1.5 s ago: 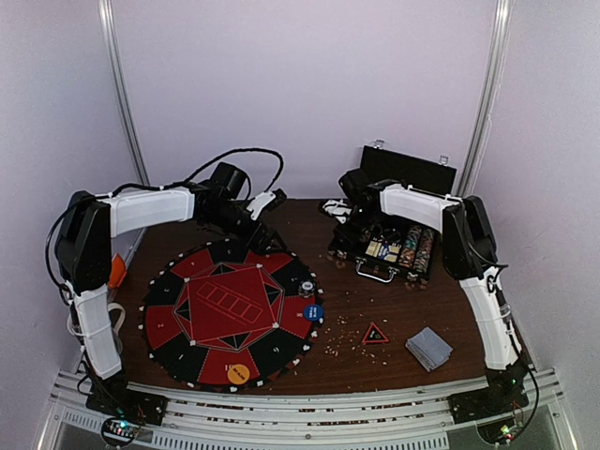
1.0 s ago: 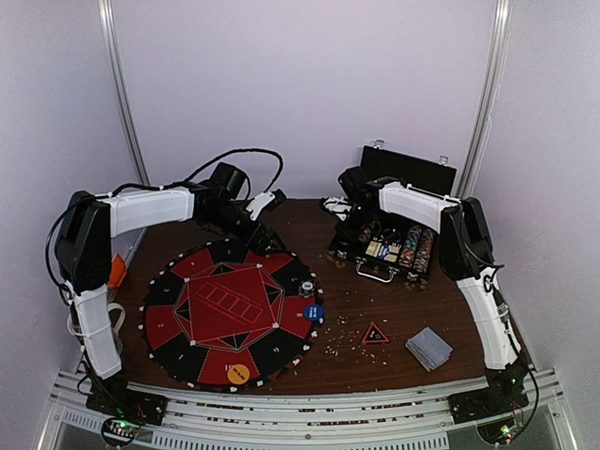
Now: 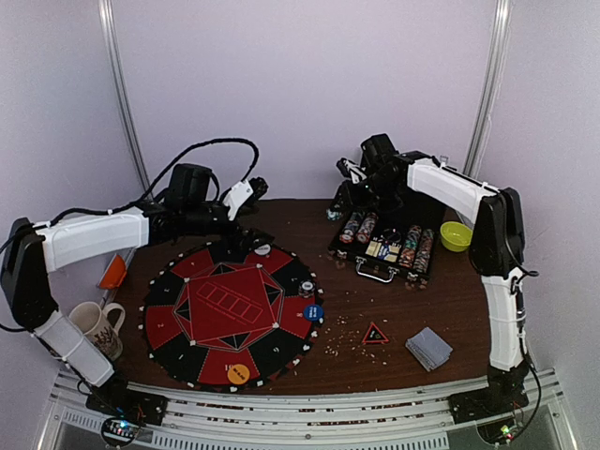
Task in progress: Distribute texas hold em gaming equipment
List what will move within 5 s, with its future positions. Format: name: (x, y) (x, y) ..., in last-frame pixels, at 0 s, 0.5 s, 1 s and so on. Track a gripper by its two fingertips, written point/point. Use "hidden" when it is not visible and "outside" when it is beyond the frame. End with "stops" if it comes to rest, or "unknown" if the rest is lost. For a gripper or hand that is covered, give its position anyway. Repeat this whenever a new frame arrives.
green poker chip stack: (335, 214) (305, 274) (276, 335) (265, 357) stops
left gripper: (247, 251)/(274, 239) (237, 270)/(265, 255) (226, 289)/(256, 271) (221, 301)/(250, 283) (220, 308)/(248, 290) (221, 310)/(248, 293) (221, 311)/(248, 295) (218, 316)/(249, 301) (229, 344)/(265, 343) (238, 358)/(267, 359) (242, 364)/(268, 363)
right gripper: (329, 210)/(342, 214) (299, 270)/(314, 274) (269, 330)/(285, 335) (257, 352)/(274, 357) (255, 355)/(273, 361) (256, 353)/(275, 359) (255, 351)/(277, 357) (254, 347)/(279, 354) (311, 263)/(335, 268) (338, 263)/(360, 270) (348, 271)/(370, 278)

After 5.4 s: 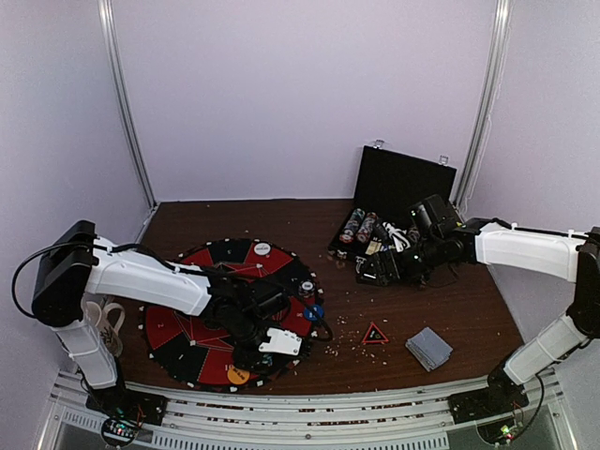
blue-backed deck of cards: (428, 349) (428, 349) (428, 349) (428, 349) (428, 349) (428, 349) (428, 349) (424, 346) (414, 339) (403, 332) (398, 328)
left gripper: (246, 369)/(270, 367) (246, 371)/(269, 368) (253, 362)/(280, 357) (264, 349)/(296, 340) (275, 335)/(310, 322) (282, 327)/(316, 312) (282, 326)/(315, 310) (282, 326)/(312, 311) (281, 326)/(310, 311) stops
right gripper: (357, 277)/(378, 284) (357, 277)/(378, 284) (372, 262)/(391, 270) (393, 243)/(410, 250) (415, 270)/(433, 274) (427, 323)/(450, 330) (428, 350)/(455, 374) (422, 344)/(445, 370) (415, 337)/(436, 361) (404, 328)/(423, 352) (397, 318)/(425, 338)

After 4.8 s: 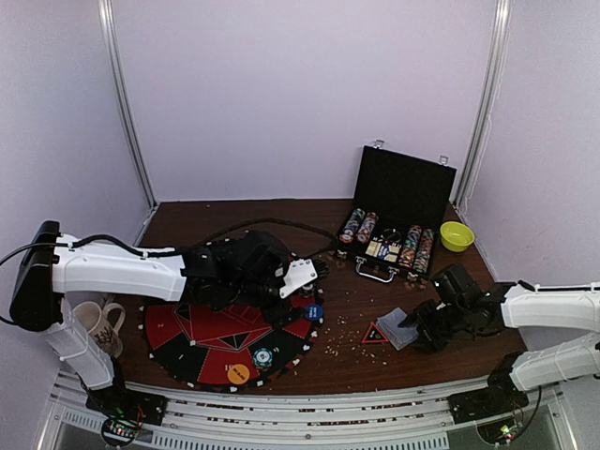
blue-backed deck of cards: (398, 328) (398, 328) (398, 328) (398, 328) (398, 328) (398, 328) (397, 328) (370, 299) hidden hidden hidden
left gripper: (277, 327)/(306, 311) (277, 327)/(304, 312) (272, 324)/(299, 309) (271, 324)/(298, 309) (271, 325)/(298, 310) (271, 327)/(299, 313) (271, 327)/(299, 313) (269, 308)/(293, 292) (272, 294)/(290, 277) (278, 288)/(289, 270) (285, 281)/(289, 262)
right gripper: (398, 325)/(417, 348) (396, 309)/(435, 325) (399, 322)/(423, 315) (395, 334)/(418, 318) (390, 340)/(415, 321) (388, 343)/(410, 322) (388, 344)/(406, 323) (369, 319)/(381, 298) (350, 305)/(357, 284) (333, 301)/(338, 282) (316, 297)/(319, 280)

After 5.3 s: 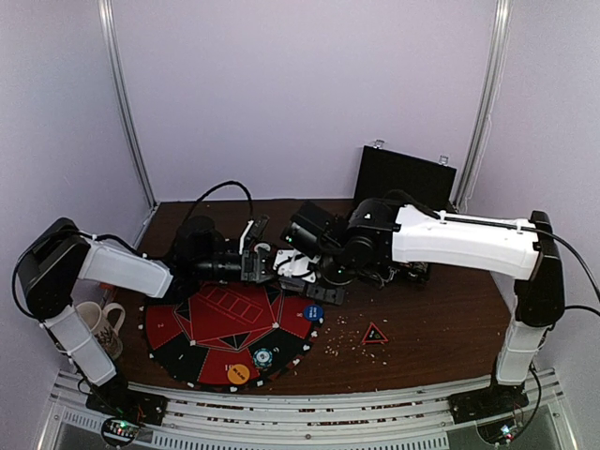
blue-backed deck of cards: hidden hidden hidden (298, 289) (300, 285) (301, 284) (300, 282) (299, 281) (299, 279) (299, 276) (299, 274)
left gripper: (289, 277)/(289, 258) (291, 279)/(291, 261) (293, 282)/(294, 265) (295, 284)/(297, 268) (296, 286)/(300, 267) (297, 288)/(301, 269) (296, 286)/(300, 268) (294, 281)/(297, 264) (290, 273)/(294, 261) (290, 269)/(292, 258) (289, 266)/(290, 255)

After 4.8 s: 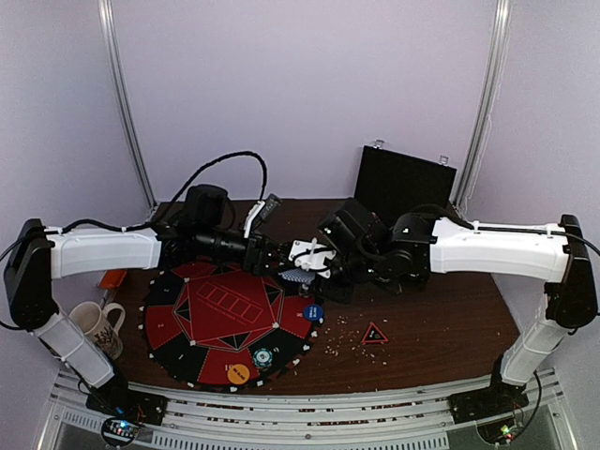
blue-backed deck of cards: (299, 275) (299, 273) (299, 270) (301, 268) (301, 267) (301, 267) stops
right gripper: (314, 292)/(307, 269) (315, 290)/(307, 267) (316, 288)/(307, 265) (317, 286)/(309, 262) (318, 285)/(309, 262) (318, 285)/(310, 261) (318, 283)/(311, 260) stops

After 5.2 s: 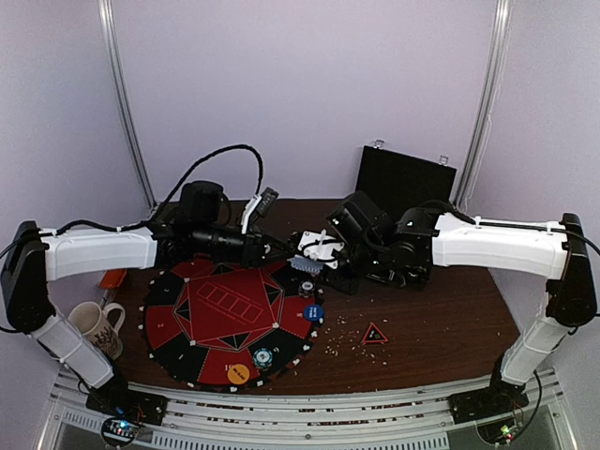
left gripper: (294, 256)/(295, 251) (290, 257)/(291, 252) (288, 258)/(289, 254) (288, 260)/(289, 255) (288, 262)/(289, 255) (287, 263)/(288, 255) (287, 263)/(288, 256) (294, 263)/(294, 254) (302, 262)/(301, 251) (306, 265)/(306, 252) (309, 265)/(310, 252)
right gripper: (319, 279)/(312, 259) (319, 280)/(312, 259) (319, 280)/(312, 259) (319, 280)/(313, 258) (319, 279)/(313, 258) (319, 278)/(314, 257) (320, 278)/(314, 256) (320, 280)/(313, 259) (320, 283)/(312, 262) (318, 289)/(314, 265) (317, 295)/(316, 268)

